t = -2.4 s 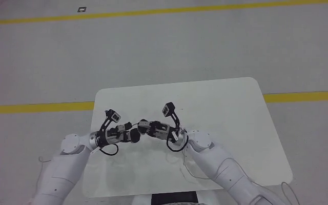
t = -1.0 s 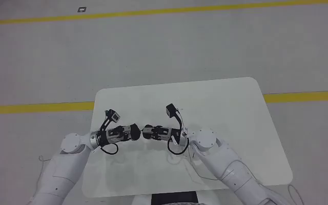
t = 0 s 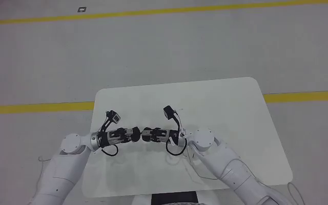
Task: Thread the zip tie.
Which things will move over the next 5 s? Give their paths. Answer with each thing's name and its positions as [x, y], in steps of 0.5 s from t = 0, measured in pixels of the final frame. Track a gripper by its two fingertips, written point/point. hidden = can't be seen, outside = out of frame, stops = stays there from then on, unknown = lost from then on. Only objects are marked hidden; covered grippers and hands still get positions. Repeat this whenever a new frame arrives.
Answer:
black zip tie: [139, 133] [139, 134] [137, 134] [135, 135] [134, 135] [133, 135] [131, 135] [132, 131] [132, 130] [132, 131] [129, 132]
right gripper: [142, 132]/[142, 134] [142, 133]/[142, 134] [141, 134]/[142, 136] [140, 135]/[141, 136] [140, 134]/[141, 136] [143, 131]/[144, 135] [147, 124]/[150, 135] stops

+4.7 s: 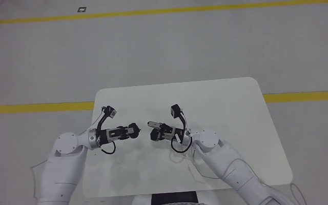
right gripper: [148, 123]/[151, 135] [148, 123]/[151, 135] [148, 123]/[151, 135] [151, 123]/[156, 133] [159, 129]/[172, 132] [162, 140]/[176, 138] [171, 144]/[186, 140] [170, 149]/[186, 144] [170, 155]/[186, 148] stops

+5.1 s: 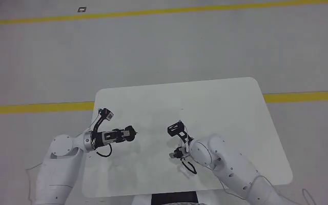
right gripper: [169, 155]/[188, 146] [171, 155]/[189, 142] [171, 154]/[189, 141] [172, 153]/[190, 140] [175, 151]/[188, 141] [179, 149]/[186, 142] stops

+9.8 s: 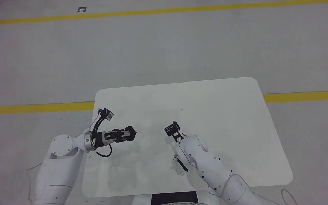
right gripper: [179, 146]/[182, 143] [180, 146]/[182, 143] [180, 146]/[182, 143] [179, 146]/[182, 143] [180, 145]/[182, 143] [181, 144]/[183, 142] [182, 143]/[184, 142] [182, 141]/[184, 139] [182, 137]/[184, 136] [182, 131]/[184, 129] [180, 128]/[182, 126]

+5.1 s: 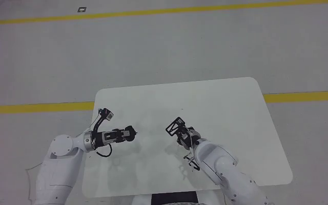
black zip tie: hidden [180, 111] [175, 110] [172, 110] [173, 102] [172, 95] [168, 97] [165, 100] [168, 97] [168, 119] [169, 122]
right gripper: [179, 128]/[181, 127] [178, 114]/[180, 112] [171, 111]/[173, 109] [168, 112]/[169, 110] [169, 104]/[170, 102] [168, 97]/[169, 96] [164, 100]/[165, 99] [160, 104]/[160, 101] [163, 101]/[164, 99] [164, 122]/[165, 121] [165, 125]/[166, 123]

